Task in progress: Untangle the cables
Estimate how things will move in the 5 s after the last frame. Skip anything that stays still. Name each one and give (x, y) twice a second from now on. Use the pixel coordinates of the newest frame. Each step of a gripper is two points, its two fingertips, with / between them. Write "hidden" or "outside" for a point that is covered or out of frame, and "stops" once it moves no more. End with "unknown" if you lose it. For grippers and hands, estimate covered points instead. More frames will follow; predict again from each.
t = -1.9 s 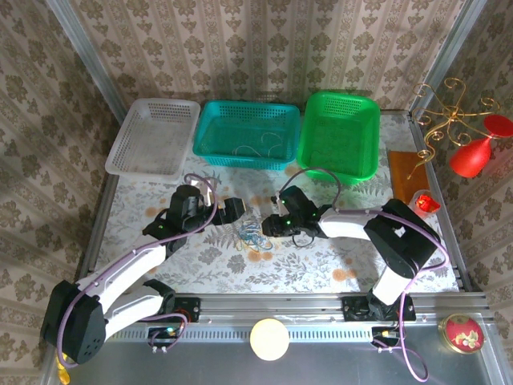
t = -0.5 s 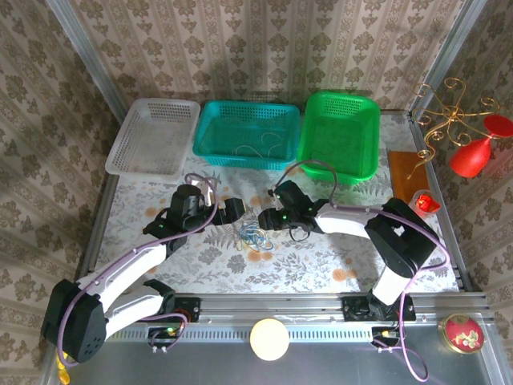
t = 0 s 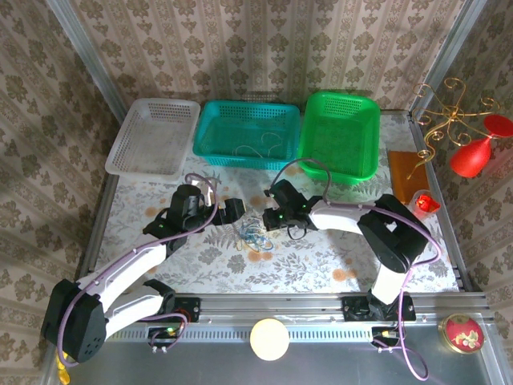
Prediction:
long white cable: (253, 225) (254, 220) (253, 208) (252, 196) (251, 189) (248, 188) (242, 168) (230, 140) (217, 154) (210, 142) (213, 131)
short white cable: (253, 233) (253, 229) (255, 226) (257, 223) (258, 220) (258, 218) (256, 218) (256, 223) stops
blue cable: (253, 235) (252, 233) (255, 229) (258, 225) (260, 222) (259, 221) (257, 221) (257, 225) stops
blue cable: (259, 239) (258, 237) (261, 232) (264, 228) (265, 225) (265, 224) (264, 224) stops
yellow cable: (245, 241) (244, 237) (247, 233) (249, 230) (251, 227) (251, 226) (249, 224) (246, 227) stops
yellow cable: (254, 240) (252, 237) (255, 233) (257, 230) (259, 227) (258, 226) stops
robot's left gripper: (221, 207)/(243, 204) (225, 207)/(247, 208) (243, 212)/(262, 220) (253, 215)/(259, 217) (248, 217)/(260, 221) (233, 199)/(254, 209) (252, 198)/(261, 202) (251, 212)/(257, 214) (240, 199)/(257, 207) (221, 202)/(244, 207) (188, 210)/(215, 206)
robot's right gripper: (266, 221)/(267, 221) (256, 199)/(257, 199) (250, 191)/(250, 191) (247, 148)/(248, 148) (252, 126)/(253, 126) (246, 135)/(247, 135) (237, 108)/(237, 108) (247, 46)/(247, 46) (245, 50)/(246, 50) (252, 33)/(252, 33) (273, 9)/(273, 9)

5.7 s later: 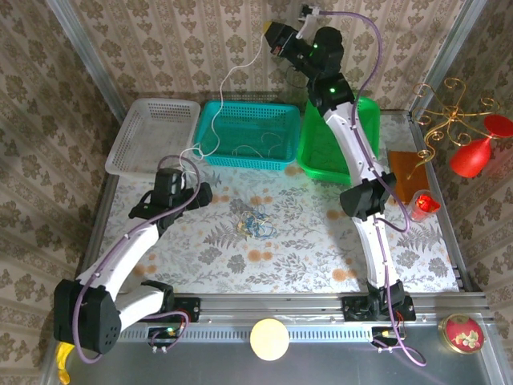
long white cable: (216, 115) (236, 98) (247, 90) (358, 71) (275, 93) (265, 110) (259, 134) (260, 141) (262, 144) stops
robot's left gripper: (178, 197)/(205, 190) (175, 205)/(202, 198) (171, 212)/(198, 205) (172, 213)/(199, 205) (173, 199)/(200, 191) (168, 184)/(194, 175) (171, 186)/(196, 176) (176, 189)/(200, 179) (189, 202)/(210, 193) (201, 207)/(224, 201) (202, 208)/(225, 202)
robot's right gripper: (267, 23)/(267, 24) outside outside outside outside (268, 27)/(269, 28) (246, 97)/(247, 97) (244, 113)/(259, 111) (261, 167)/(274, 165) (273, 221)/(283, 221) (267, 213)/(276, 215)

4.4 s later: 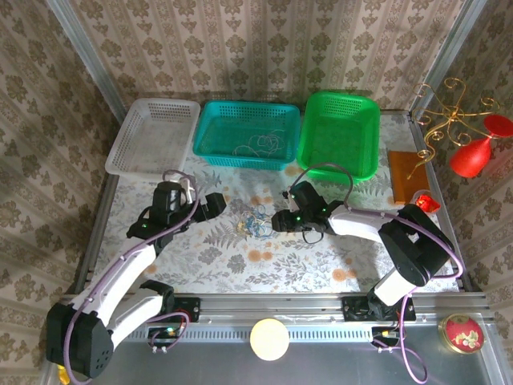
short white cable: (256, 223) (256, 223) (256, 223) (257, 223) (257, 219) (252, 205) (247, 198) (249, 186) (263, 175) (254, 164) (245, 154)
blue cable: (256, 225) (256, 225) (256, 225) (256, 225) (255, 223) (250, 214) (249, 218) (254, 221) (267, 221) (257, 224) (247, 227)
blue cable: (262, 227) (262, 227) (262, 227) (262, 227) (261, 225) (254, 215) (252, 220) (257, 223) (268, 225) (258, 227) (248, 229)
yellow cable: (244, 227) (244, 227) (244, 227) (244, 227) (244, 227) (244, 225) (244, 226) (245, 228) (250, 233) (248, 236) (246, 239)
robot's left gripper: (200, 207)/(223, 200) (202, 208)/(225, 202) (202, 208)/(225, 201) (202, 208)/(225, 201) (203, 202)/(226, 200) (226, 196)/(247, 204) (244, 198)/(254, 203) (241, 215)/(247, 217) (233, 209)/(249, 216) (240, 194)/(258, 204) (250, 204)/(259, 208)
robot's right gripper: (275, 224)/(285, 223) (268, 213)/(277, 215) (265, 216)/(271, 217) (266, 218)/(267, 218) (260, 200)/(261, 200) (251, 185)/(251, 185) (242, 182)/(242, 182) (256, 131)/(256, 131) (260, 130)/(260, 130) (249, 136)/(250, 136) (246, 91)/(246, 91)

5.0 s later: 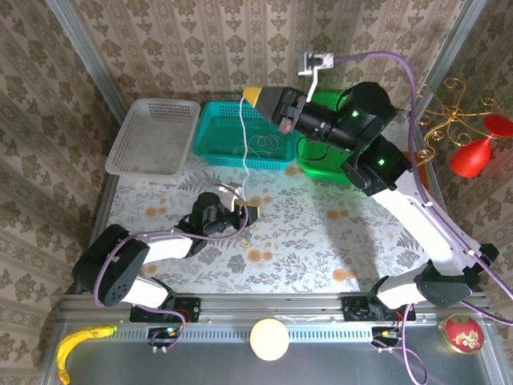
short white cable: (245, 154) (241, 129) (236, 108) (229, 104) (234, 132) (249, 146) stops
blue cable: (247, 227) (241, 229) (235, 229) (230, 229) (229, 229) (229, 229) (229, 229) (229, 229) (229, 229) (234, 221) (243, 209)
blue cable: (248, 229) (243, 231) (237, 230) (233, 229) (231, 229) (231, 229) (231, 229) (231, 229) (231, 229) (235, 226) (245, 218)
robot's left gripper: (250, 203)/(259, 207) (245, 211)/(255, 214) (234, 200)/(253, 208) (225, 201)/(245, 207) (215, 195)/(237, 199) (205, 191)/(227, 190) (207, 210)/(225, 207) (218, 220)/(233, 219) (224, 218)/(230, 218) (233, 201)/(234, 201) (243, 189)/(243, 189)
robot's right gripper: (246, 92)/(246, 92) (260, 40)/(260, 40) (247, 38)/(248, 38) (237, 39)/(238, 39) (231, 89)/(233, 89) (244, 123)/(256, 122) (260, 170)/(271, 169) (266, 216)/(277, 212) (265, 214)/(276, 210) (255, 220)/(266, 215) (241, 211)/(252, 204)

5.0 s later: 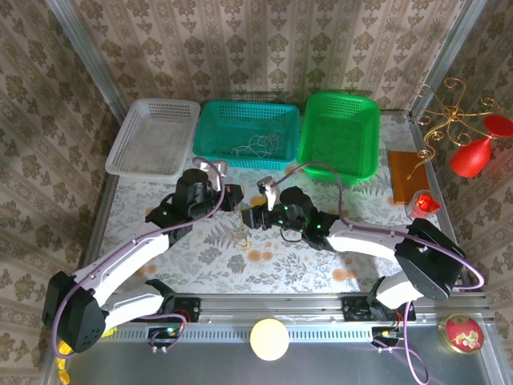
blue cable: (243, 209) (250, 200) (253, 188) (252, 166) (232, 140) (186, 135) (148, 137) (139, 144) (147, 151) (155, 157) (155, 158)
blue cable: (245, 218) (254, 220) (265, 228) (269, 233) (269, 234) (267, 237) (263, 238) stops
yellow cable: (242, 221) (254, 222) (268, 232) (274, 239) stops
robot's left gripper: (243, 189)/(243, 189) (247, 174)/(248, 174) (237, 142)/(238, 142) (227, 119)/(227, 119) (193, 84)/(194, 84) (162, 90)/(162, 89) (121, 94)/(122, 94) (114, 95)/(114, 94) (135, 125)/(151, 116) (158, 118)/(180, 111) (200, 183)/(222, 177)
robot's right gripper: (241, 211)/(252, 204) (243, 204)/(248, 203) (257, 218)/(261, 217) (260, 222)/(265, 221) (263, 223)/(267, 222) (258, 219)/(270, 217) (260, 213)/(274, 210) (265, 213)/(279, 210) (266, 217)/(281, 213) (263, 226)/(276, 221) (257, 230)/(267, 224)

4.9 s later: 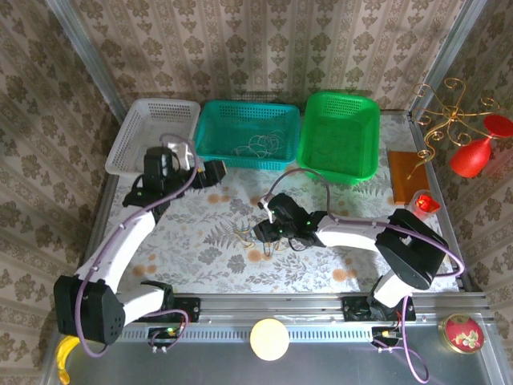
blue cable: (261, 238) (261, 238) (252, 234) (256, 227) (259, 220) (262, 213) (263, 206) (264, 199) (265, 197) (262, 193) (261, 188)
yellow cable: (274, 241) (274, 241) (272, 239) (271, 231) (271, 224) (271, 220) (273, 223) stops
robot's left gripper: (201, 170)/(223, 165) (197, 186)/(217, 178) (198, 185)/(218, 176) (220, 192)/(236, 187) (245, 197)/(257, 195) (256, 190)/(256, 190) (257, 181)/(257, 181) (258, 175)/(258, 175) (257, 174)/(257, 174) (254, 168)/(254, 168) (251, 163)/(251, 163)
robot's right gripper: (258, 230)/(268, 224) (254, 233)/(264, 226) (256, 223)/(257, 222) (274, 204)/(274, 204) (271, 201)/(271, 201) (274, 205)/(274, 205) (272, 212)/(280, 211) (276, 205)/(287, 203) (278, 198)/(292, 196) (269, 211)/(281, 209) (259, 213)/(270, 211)

